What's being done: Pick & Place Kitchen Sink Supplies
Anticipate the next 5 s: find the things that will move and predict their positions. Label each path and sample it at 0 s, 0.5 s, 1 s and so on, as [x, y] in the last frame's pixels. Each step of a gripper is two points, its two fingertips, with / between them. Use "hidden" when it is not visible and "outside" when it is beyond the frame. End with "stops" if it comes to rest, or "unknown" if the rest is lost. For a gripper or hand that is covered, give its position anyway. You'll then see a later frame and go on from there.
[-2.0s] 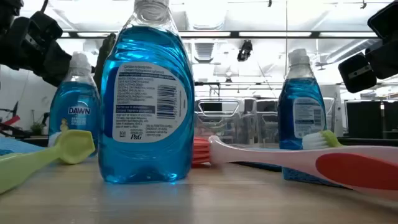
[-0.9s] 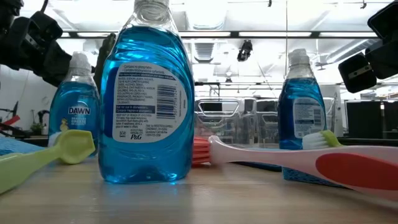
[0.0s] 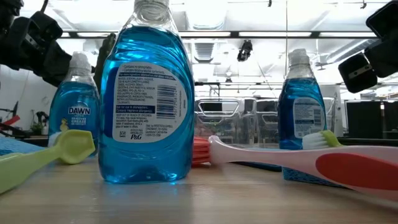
robot's right gripper: [367, 56]/[367, 56] outside outside/[322, 11] outside/[371, 5] outside outside outside outside outside outside outside

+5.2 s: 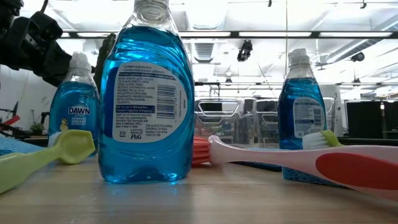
blue dish soap bottle: hidden hidden [375, 33] [340, 31] [316, 56] [296, 87] [285, 107] [282, 117] [282, 122] stops
robot's right gripper: outside outside outside outside/[349, 3] [311, 26]/[314, 31] [293, 67]/[297, 68] [284, 90]/[288, 91] [279, 94]/[283, 95] [278, 101]/[283, 102] [278, 91]/[284, 94] [284, 66]/[289, 71]

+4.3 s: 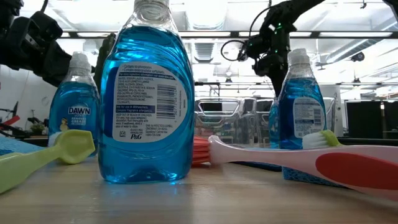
robot's right gripper: [278, 97]/[283, 99] [283, 78]/[289, 81] [286, 50]/[289, 57] [285, 41]/[287, 50] [286, 36]/[285, 46] [291, 12]/[282, 29] outside/[279, 14] [296, 13]/[282, 30] [301, 40]/[286, 53] [306, 56]/[290, 69] [309, 70]/[293, 82]

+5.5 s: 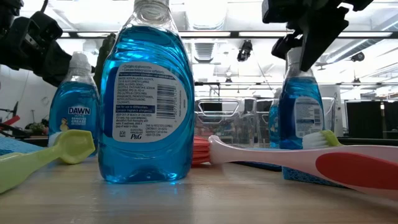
blue dish soap bottle: [300, 110] [304, 108] [291, 69] [282, 50] [278, 57] [280, 72] [287, 86] [298, 107] [297, 116] stops
robot's right gripper: [303, 71]/[292, 80] [303, 68]/[294, 75] [291, 28]/[285, 36] [280, 14]/[276, 21] [276, 34]/[274, 38] [277, 50]/[276, 53] [284, 64]/[283, 67] [292, 84]/[292, 87] [290, 93]/[291, 95] [292, 97]/[293, 99] [290, 96]/[292, 99]

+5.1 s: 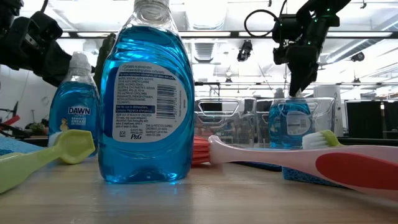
robot's right gripper: [290, 96]/[292, 99] [284, 84]/[286, 88] [276, 67]/[278, 72] [273, 48]/[273, 57] [283, 27]/[280, 41] [299, 11]/[293, 30] [326, 27]/[318, 49] [353, 67]/[343, 85] [359, 108]/[352, 117] [348, 126]/[345, 130] [347, 129]/[346, 132]

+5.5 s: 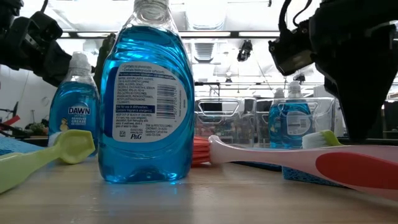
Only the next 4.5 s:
green dish brush with white bristles: [367, 152] [367, 152] [367, 152] [369, 152] [364, 142] [350, 117] [330, 89] [294, 74] [252, 67] [225, 69]
robot's right gripper: [358, 141]/[357, 142] [362, 153]/[361, 152] [365, 161]/[364, 160] [365, 161]/[365, 160] [358, 148]/[358, 148] [333, 122]/[333, 123] [298, 91]/[299, 92] [258, 76]/[258, 76] [225, 65]/[226, 65] [207, 66]/[208, 67]

